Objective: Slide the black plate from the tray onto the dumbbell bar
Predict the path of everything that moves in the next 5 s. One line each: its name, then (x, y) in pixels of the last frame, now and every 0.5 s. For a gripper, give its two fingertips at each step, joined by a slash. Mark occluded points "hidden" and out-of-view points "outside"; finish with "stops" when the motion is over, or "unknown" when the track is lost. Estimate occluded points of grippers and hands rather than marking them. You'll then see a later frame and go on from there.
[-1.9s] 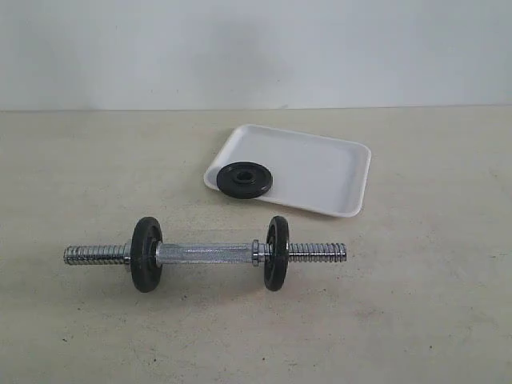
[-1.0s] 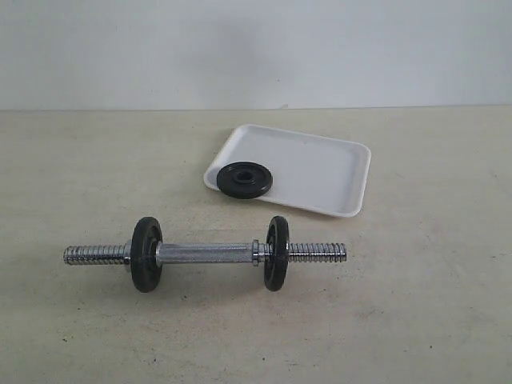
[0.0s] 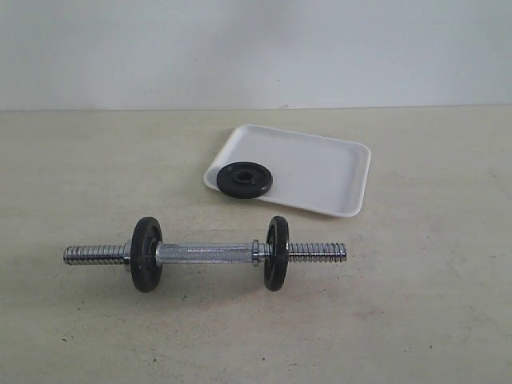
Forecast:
robot's left gripper: outside outside outside outside outside (13, 102)/(59, 121) (177, 84)/(201, 157) (242, 188)/(257, 245) (224, 229)/(227, 287) (227, 236)/(231, 292) (233, 229)/(240, 283)

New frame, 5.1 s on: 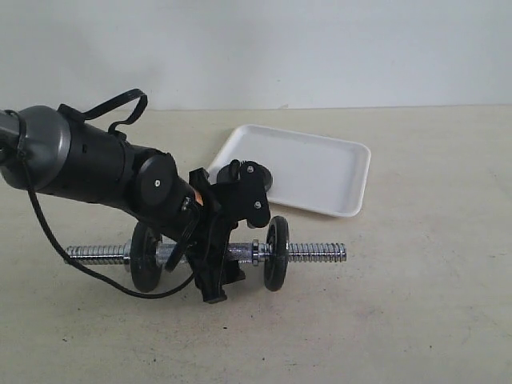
chrome dumbbell bar with plates: (206, 254) (205, 253) (201, 257) (201, 258) (208, 250) (179, 230) (139, 214) (110, 198) (94, 189) stops
robot's left gripper: (233, 229)/(241, 283) (235, 255)/(240, 276) (237, 257)/(243, 274) (239, 254)/(245, 271) (240, 239)/(246, 257) (213, 219)/(219, 235) (170, 199)/(178, 213) (136, 180)/(146, 193) (115, 169)/(126, 181) stops
robot's right gripper: outside outside outside outside outside outside (425, 112)/(425, 112) (325, 110)/(325, 110) (314, 107)/(320, 103) (274, 113)/(339, 94) (241, 149)/(299, 138)

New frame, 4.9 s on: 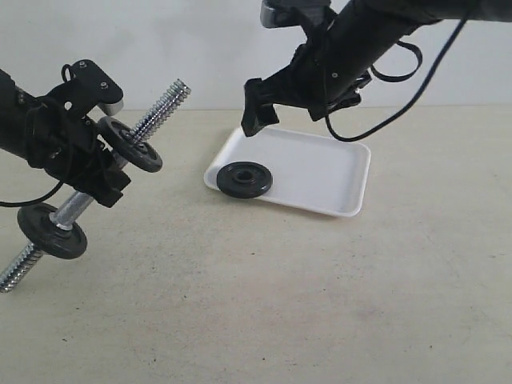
black weight plate: (245, 180) (245, 180) (245, 180) (245, 180) (245, 180) (253, 178) (251, 178) (251, 178) (251, 178) (267, 170) (267, 170)
robot's right gripper: (245, 131)/(306, 118) (231, 160)/(285, 152) (216, 180)/(268, 170) (217, 177)/(269, 166) (206, 178)/(259, 166) (227, 189)/(279, 172) (224, 183)/(275, 167) (222, 183)/(274, 167) (225, 184)/(276, 166) (240, 185)/(290, 164) (238, 182)/(288, 161)

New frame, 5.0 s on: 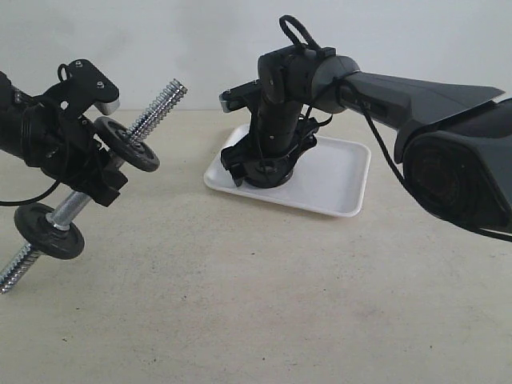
chrome dumbbell bar with plates: (90, 187) (90, 187) (90, 187) (89, 188) (89, 189) (89, 190) (89, 190) (88, 190) (85, 189) (80, 184) (74, 181)
black weight plate: (267, 170) (267, 170) (267, 170) (266, 171) (266, 172) (267, 173) (271, 174) (263, 158) (268, 101) (242, 74) (239, 45)
robot's left gripper: (112, 169)/(122, 181) (111, 169)/(122, 181) (111, 169)/(122, 181) (111, 170)/(122, 181) (111, 172)/(121, 183) (111, 172)/(121, 183) (111, 172)/(121, 183) (111, 172)/(121, 184) (105, 172)/(115, 184) (100, 166)/(110, 178) (92, 162)/(103, 174)
robot's right gripper: (238, 182)/(288, 161) (242, 184)/(292, 163) (239, 183)/(290, 163) (238, 184)/(287, 164) (242, 183)/(285, 167) (245, 186)/(288, 169) (252, 179)/(294, 160) (234, 163)/(276, 160) (248, 81)/(286, 100) (231, 26)/(264, 64) (201, 29)/(240, 64)

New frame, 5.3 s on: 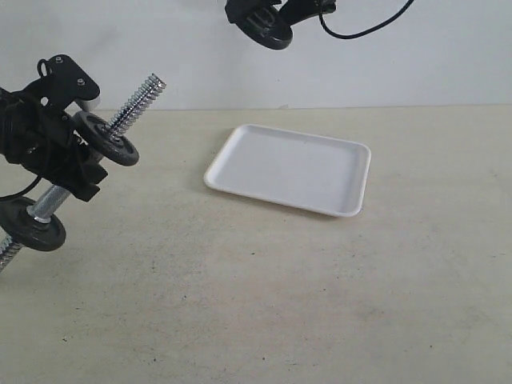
chrome dumbbell bar with plates: (70, 180) (70, 180) (70, 180) (70, 180) (70, 180) (70, 180) (70, 180) (70, 180) (70, 180) (71, 183) (76, 197)
black weight plate: (265, 26) (278, 52) (278, 52) (283, 54) (265, 52) (248, 75) (235, 104) (235, 114) (240, 120) (241, 122) (231, 111)
robot's left gripper: (91, 162)/(101, 174) (91, 162)/(101, 174) (91, 162)/(101, 174) (91, 163)/(102, 175) (92, 163)/(102, 175) (92, 163)/(103, 175) (92, 163)/(103, 174) (92, 163)/(103, 174) (93, 162)/(103, 174) (93, 162)/(103, 174) (99, 177)/(108, 188)
robot's right gripper: (233, 15)/(276, 22) (246, 47)/(288, 47) (247, 48)/(289, 47) (253, 52)/(296, 50) (244, 46)/(289, 46) (191, 85)/(243, 67) (207, 110)/(251, 80) (164, 139)/(205, 113) (226, 127)/(265, 104) (217, 123)/(248, 119) (203, 106)/(232, 107)

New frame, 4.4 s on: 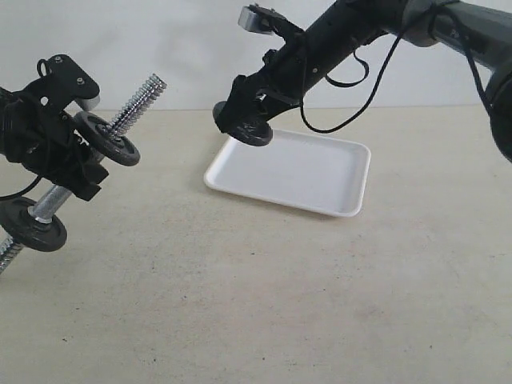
chrome dumbbell bar with plates: (70, 180) (75, 194) (83, 201) (96, 197) (105, 189) (108, 183) (109, 180) (111, 177) (110, 177) (108, 178) (106, 178)
black weight plate: (243, 124) (233, 114) (222, 102) (215, 95) (215, 94) (209, 99) (199, 107) (189, 115) (178, 121) (167, 127) (156, 133)
robot's left gripper: (93, 162)/(103, 174) (96, 170)/(107, 181) (107, 182)/(117, 193) (127, 176)/(136, 187) (129, 174)/(137, 186) (135, 157)/(143, 169) (135, 156)/(143, 168) (136, 156)/(144, 168) (137, 156)/(145, 168) (135, 157)/(144, 169) (132, 155)/(142, 166)
robot's right gripper: (222, 124)/(253, 119) (202, 105)/(232, 109) (199, 94)/(228, 98) (193, 82)/(226, 99) (191, 72)/(225, 102) (186, 72)/(221, 102) (168, 83)/(206, 111) (158, 97)/(199, 118) (148, 108)/(197, 127) (178, 89)/(224, 113) (247, 82)/(297, 97)

